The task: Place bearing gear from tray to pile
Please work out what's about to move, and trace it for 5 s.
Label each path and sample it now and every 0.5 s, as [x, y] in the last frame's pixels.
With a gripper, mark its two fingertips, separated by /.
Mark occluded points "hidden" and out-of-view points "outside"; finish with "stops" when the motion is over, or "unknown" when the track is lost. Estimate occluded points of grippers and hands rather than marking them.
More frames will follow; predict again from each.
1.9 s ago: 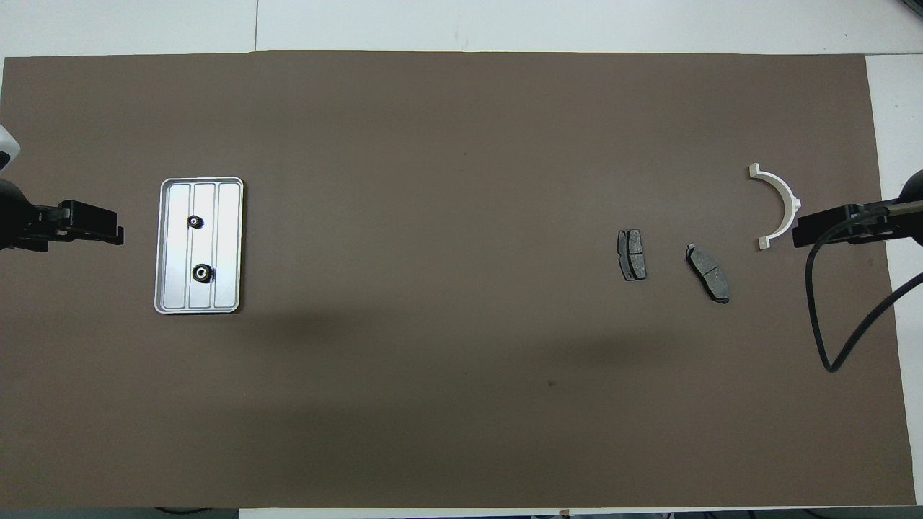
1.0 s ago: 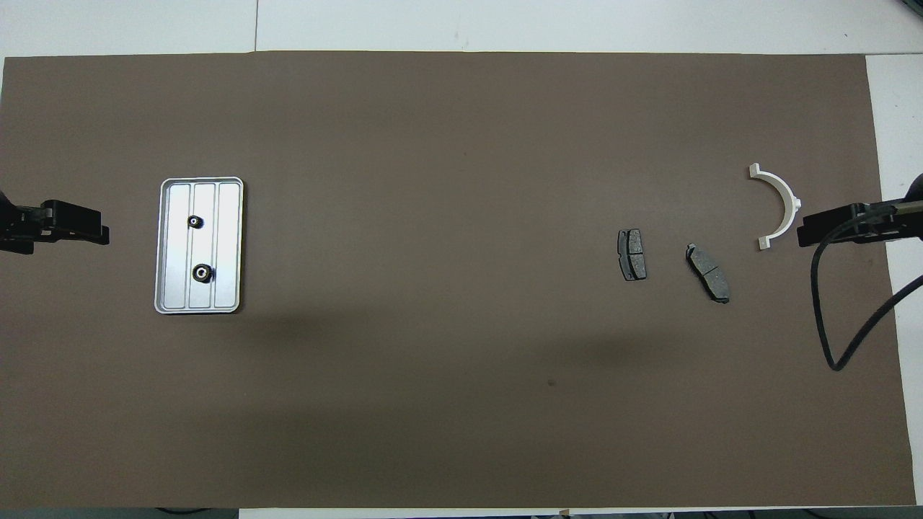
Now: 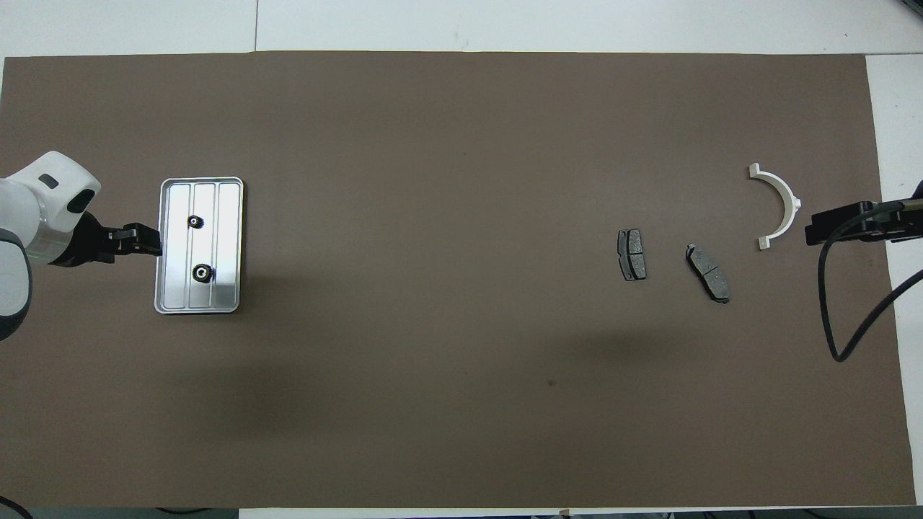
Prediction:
large black bearing gear: [202, 272] [202, 272] [202, 272] [202, 272] [202, 272] [202, 272] [202, 272] [202, 272] [203, 271] [229, 258] [306, 244]
robot's left gripper: [154, 246]/[107, 254] [184, 255]/[144, 264] [202, 264]/[170, 272] [205, 265]/[173, 273] [213, 263]/[181, 272] [210, 264]/[189, 270] [210, 264]/[189, 270] [209, 265]/[190, 270] [209, 266]/[191, 271] [227, 250]/[209, 256] [314, 234]/[295, 243]
robot's right gripper: [892, 233]/[813, 235] [841, 210]/[771, 212] [795, 202]/[733, 205] [782, 200]/[721, 203] [784, 200]/[724, 203] [789, 199]/[728, 203] [789, 199]/[728, 203] [790, 199]/[728, 203] [791, 199]/[730, 203] stops

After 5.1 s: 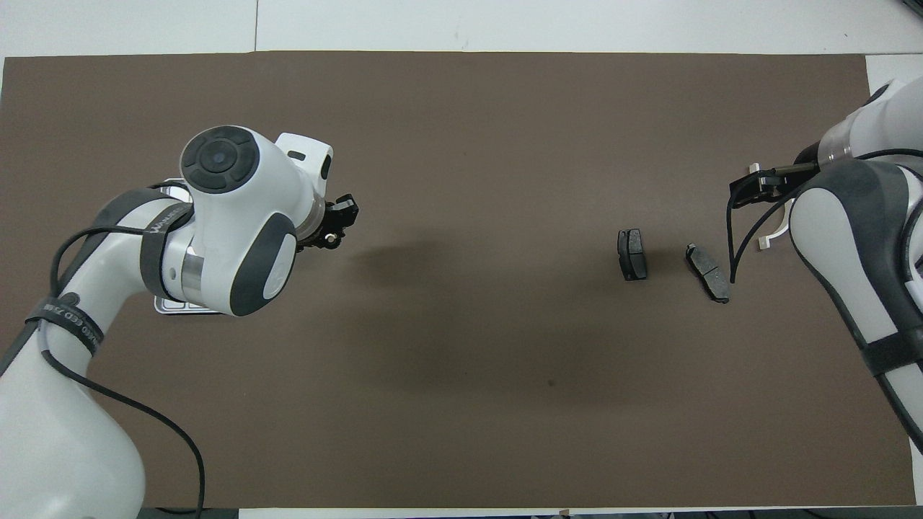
large black bearing gear: [332, 241] hidden hidden hidden hidden hidden [492, 267] [492, 267] [492, 267] hidden hidden
robot's left gripper: [337, 230]/[319, 239] [425, 235]/[408, 245] [475, 247]/[459, 258] [495, 251]/[480, 262] [498, 256]/[483, 266] [500, 253]/[475, 272] [445, 212]/[405, 245] [314, 203]/[265, 227] [214, 209]/[170, 222] [199, 210]/[162, 219] [201, 220]/[165, 228]
robot's right gripper: [798, 197]/[737, 201] [802, 194]/[741, 200] [800, 196]/[740, 202] [799, 198]/[739, 204] [798, 197]/[738, 203] [797, 197]/[737, 203] [791, 190]/[731, 196] [673, 200]/[618, 201] [588, 237]/[534, 237] [535, 257]/[482, 262] [514, 260]/[464, 266]

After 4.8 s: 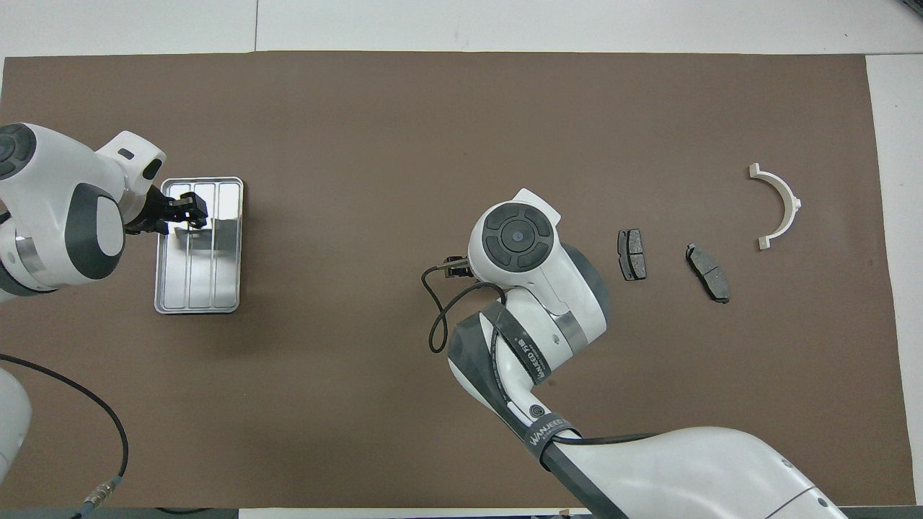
robot's left gripper: [199, 218]/[164, 227] [202, 219]/[168, 227] [204, 219]/[173, 227] [207, 218]/[176, 225] [203, 218]/[181, 224] [202, 220]/[189, 223] [275, 199]/[263, 205] [410, 228]/[398, 235] [461, 236]/[450, 243] stops
robot's right gripper: [516, 261]/[465, 268] [519, 257]/[470, 262] [519, 255]/[470, 261] [503, 257]/[484, 260] [505, 255]/[487, 257] [553, 207]/[533, 209] [725, 160]/[705, 165] [765, 173]/[746, 179] [740, 185]/[722, 190] [732, 193]/[715, 198] [725, 197]/[709, 203]

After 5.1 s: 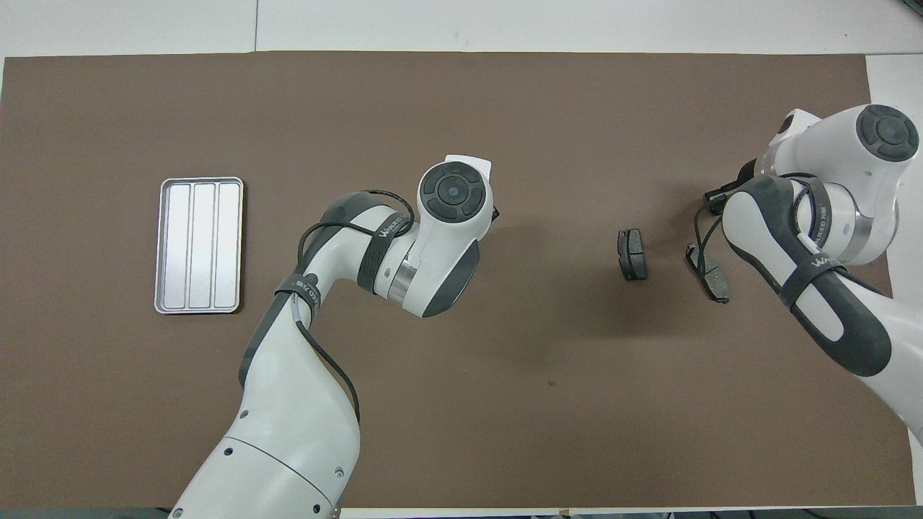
robot's left gripper: [466, 234]/[456, 241] [471, 230]/[449, 246] [440, 197]/[401, 232] [267, 159]/[217, 198] [142, 193]/[80, 227] [98, 244]/[32, 271] [113, 253]/[43, 274] [119, 242]/[49, 261] [130, 243]/[59, 259] [138, 242]/[67, 256] [138, 236]/[67, 251]
robot's right gripper: [725, 197]/[709, 202] [738, 187]/[697, 200] [722, 180]/[677, 194] [626, 192]/[577, 195] [532, 222]/[483, 221] [508, 225]/[461, 224] [482, 228]/[436, 227] [483, 225]/[437, 224] [479, 231]/[443, 230] [469, 226]/[457, 226] [560, 170]/[547, 171]

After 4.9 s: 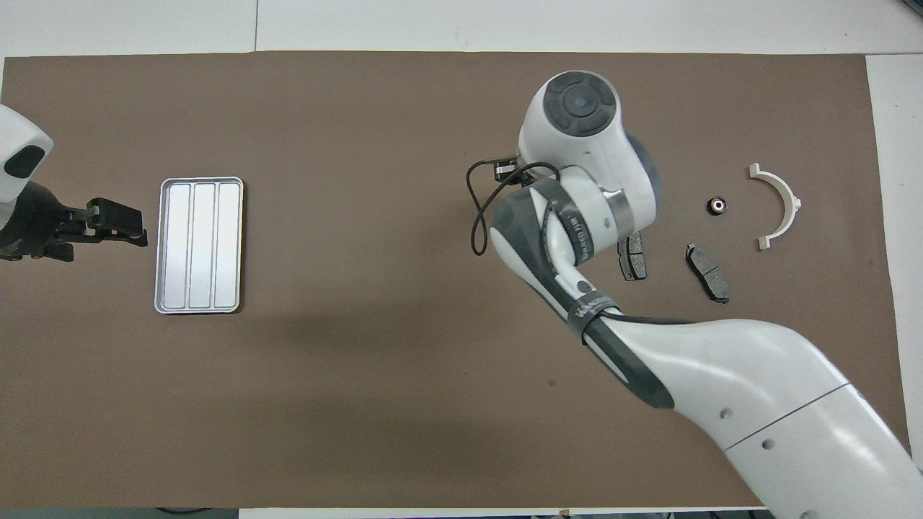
robot's right gripper: [539, 179]/[526, 180] [651, 159]/[639, 162] [676, 191]/[665, 194] [680, 208]/[669, 211] [684, 209]/[671, 213] [704, 187]/[653, 200] [752, 157]/[689, 170] [837, 189]/[761, 197] [853, 223]/[772, 231] [851, 222]/[770, 230] [858, 226]/[776, 232]

